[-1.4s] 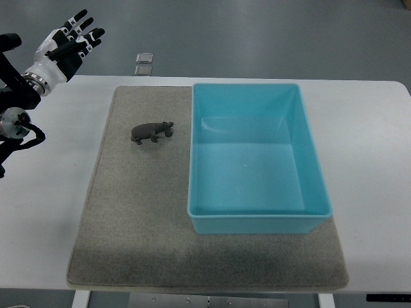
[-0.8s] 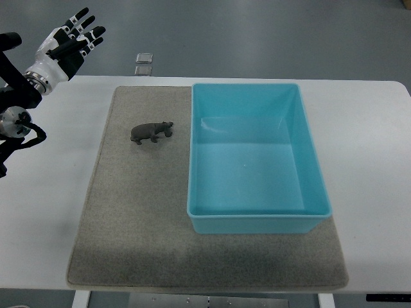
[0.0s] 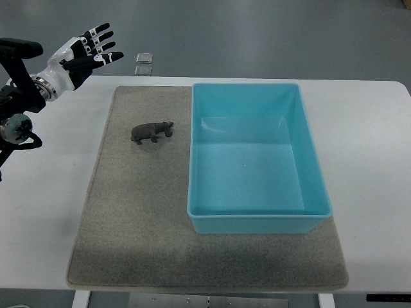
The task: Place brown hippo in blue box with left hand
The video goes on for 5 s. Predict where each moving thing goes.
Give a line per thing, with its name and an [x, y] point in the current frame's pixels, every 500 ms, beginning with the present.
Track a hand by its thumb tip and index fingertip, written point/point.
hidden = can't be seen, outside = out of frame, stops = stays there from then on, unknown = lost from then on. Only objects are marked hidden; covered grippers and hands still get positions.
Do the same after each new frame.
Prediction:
black and white robot hand: [123, 55]/[109, 24] [132, 74]/[124, 39] [140, 94]/[140, 53] [145, 112]/[151, 68] [143, 125]/[155, 82] [142, 134]/[159, 90] [140, 138]/[158, 95] [140, 141]/[158, 99] [143, 143]/[159, 103] [145, 141]/[160, 106] [146, 140]/[161, 109]

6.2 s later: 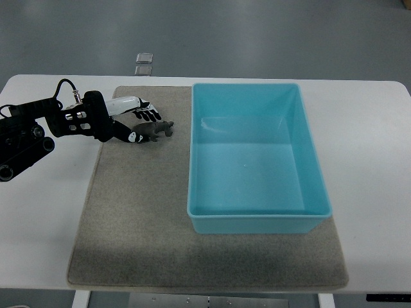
brown toy hippo: [152, 130] [151, 130] [149, 118] [148, 105] [147, 84] [174, 71] [222, 86] [244, 112] [259, 137] [253, 149] [252, 157]
black and white robot hand: [149, 139]/[161, 119] [148, 138]/[159, 122] [147, 126]/[157, 110] [145, 114]/[155, 98] [145, 92]/[155, 76] [171, 79]/[182, 63] [218, 94]/[232, 78] [239, 119]/[253, 103] [253, 143]/[268, 130] [247, 156]/[263, 144] [247, 164]/[263, 152]

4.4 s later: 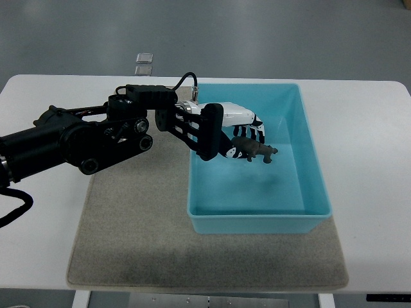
brown toy hippo: [253, 148] [252, 156] [251, 160] [249, 164] stops
black and white robot hand: [247, 155]/[263, 142] [247, 163]/[263, 151] [245, 165]/[263, 153] [241, 168]/[267, 149] [244, 165]/[276, 132] [245, 139]/[274, 96] [224, 97]/[242, 44] [190, 52]/[192, 1] [153, 27]/[141, 0] [124, 14]/[105, 0] [114, 23]/[94, 9]

